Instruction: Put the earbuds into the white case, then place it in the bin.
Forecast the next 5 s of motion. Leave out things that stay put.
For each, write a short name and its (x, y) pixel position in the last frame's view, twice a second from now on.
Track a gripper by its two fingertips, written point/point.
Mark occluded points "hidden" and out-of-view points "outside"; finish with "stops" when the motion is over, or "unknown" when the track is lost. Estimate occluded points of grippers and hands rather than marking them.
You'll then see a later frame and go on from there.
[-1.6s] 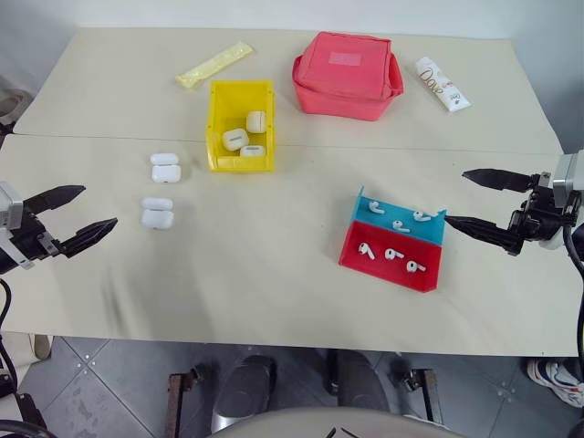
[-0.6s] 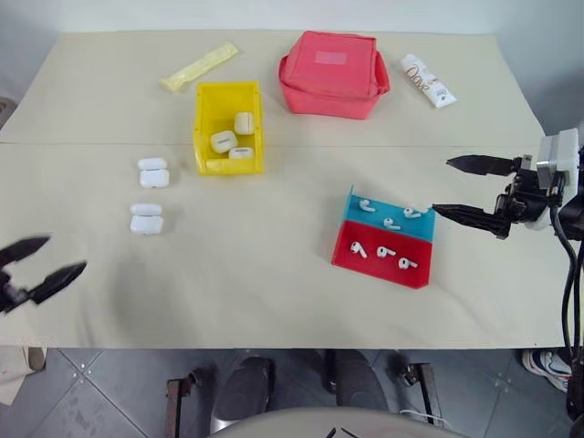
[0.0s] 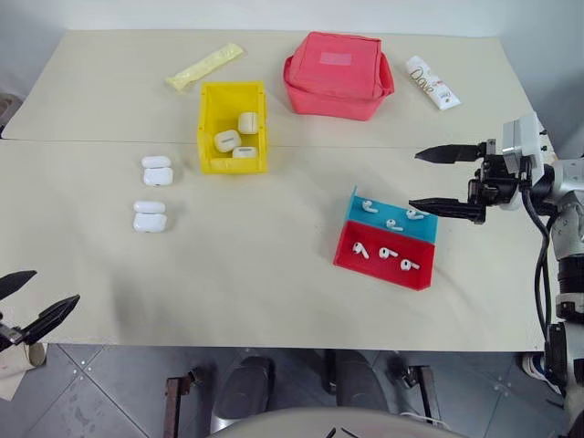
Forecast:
white earbud charging case: (150, 216) (150, 216) (150, 216) (150, 216) (149, 217) (169, 216) (272, 206) (305, 222) (312, 232) (315, 243) (316, 246)
left gripper: (37, 272)/(79, 296) (89, 246)/(128, 258) (131, 224)/(168, 228) (135, 222)/(174, 227) (135, 222)/(173, 226) (158, 219)/(188, 228) (271, 195)/(285, 233) (308, 206)/(312, 252) (315, 216)/(319, 261) (318, 225)/(321, 271) (320, 228)/(323, 274)
right gripper: (414, 156)/(408, 202) (404, 161)/(399, 206) (396, 166)/(392, 211) (397, 170)/(393, 215) (400, 169)/(394, 213) (406, 173)/(399, 218) (417, 202)/(406, 245) (433, 251)/(414, 287) (417, 250)/(408, 272) (415, 258)/(403, 279) (418, 261)/(408, 278)

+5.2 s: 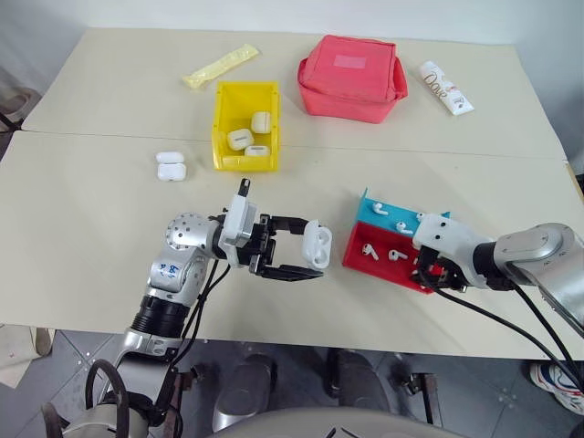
white earbud charging case: (317, 245) (316, 244) (316, 243) (317, 242) (318, 240) (319, 239) (326, 231) (328, 226) (332, 227) (332, 227) (327, 220)
white earbud: (397, 255) (397, 255) (397, 255) (394, 245) (389, 232) (385, 220) (357, 213) (336, 206) (339, 210) (342, 216) (335, 212)
left gripper: (321, 227)/(324, 274) (321, 226)/(324, 272) (320, 225)/(324, 271) (321, 225)/(325, 270) (322, 224)/(326, 269) (323, 223)/(328, 267) (330, 215)/(334, 261) (334, 211)/(337, 258) (339, 211)/(341, 258) (338, 211)/(341, 257) (333, 205)/(335, 250)
right gripper: (419, 261)/(410, 276) (409, 254)/(399, 270) (399, 247)/(388, 264) (394, 238)/(385, 253) (388, 226)/(381, 239) (382, 214)/(377, 225) (355, 205)/(350, 218) (334, 198)/(329, 211) (339, 202)/(333, 215) (343, 207)/(336, 224) (368, 199)/(352, 231)

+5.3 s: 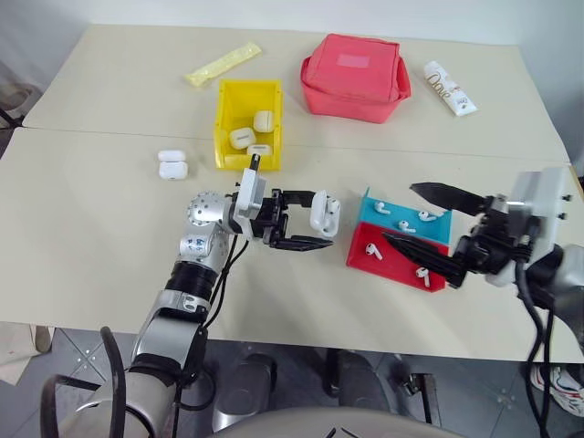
white earbud charging case: (325, 214) (313, 204) (302, 205) (289, 211) (286, 212) (284, 212) (283, 212) (289, 216) (300, 224) (312, 215) (318, 211)
white earbud: (332, 206) (319, 196) (307, 197) (294, 202) (290, 204) (289, 204) (288, 204) (294, 208) (306, 215) (317, 207) (323, 203)
white earbud: (381, 208) (383, 209) (382, 208) (380, 207) (378, 207) (375, 206) (373, 205) (369, 191) (363, 169) (343, 182) (321, 196)
left gripper: (330, 199)/(333, 243) (317, 191)/(323, 232) (305, 193)/(313, 233) (291, 199)/(302, 237) (288, 200)/(299, 239) (286, 200)/(298, 238) (285, 200)/(298, 237) (292, 204)/(303, 242) (303, 210)/(313, 249) (315, 202)/(323, 244) (322, 197)/(328, 240)
right gripper: (409, 187)/(381, 234) (510, 268)/(472, 303) (490, 249)/(456, 279) (422, 198)/(401, 223) (397, 187)/(380, 209) (387, 192)/(373, 209) (376, 197)/(366, 209) (369, 186)/(361, 196) (361, 164)/(357, 175) (341, 175)/(336, 188) (320, 190)/(314, 203)

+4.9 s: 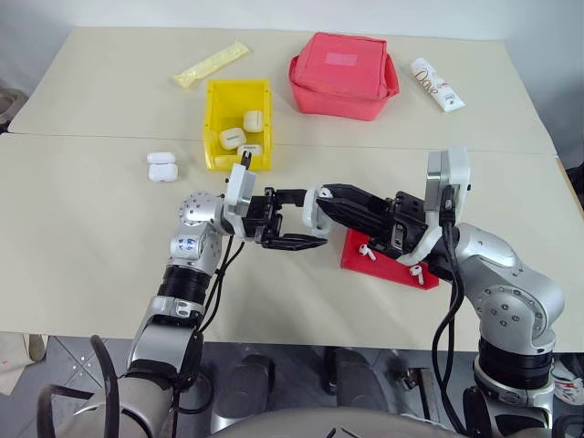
white earbud charging case: (318, 211) (318, 210) (318, 209) (315, 209) (312, 208) (311, 207) (315, 211) (314, 204) (306, 185) (278, 140) (253, 122)
white earbud: (324, 193) (322, 204) (323, 214) (320, 216) (317, 218) (316, 217) hidden hidden hidden hidden hidden
left gripper: (322, 197)/(328, 241) (323, 197)/(328, 239) (323, 196)/(328, 238) (320, 196)/(325, 238) (316, 196)/(321, 238) (315, 193)/(320, 237) (318, 195)/(317, 233) (317, 188)/(315, 225) (307, 169)/(309, 206) (271, 127)/(288, 159) (241, 101)/(266, 134)
right gripper: (322, 186)/(316, 200) (321, 197)/(315, 211) (321, 207)/(316, 221) (319, 208)/(313, 226) (316, 208)/(310, 232) (341, 203)/(331, 227) (338, 178)/(335, 186) (336, 189)/(336, 193) (377, 204)/(374, 213) (411, 189)/(397, 220) (422, 177)/(402, 218)

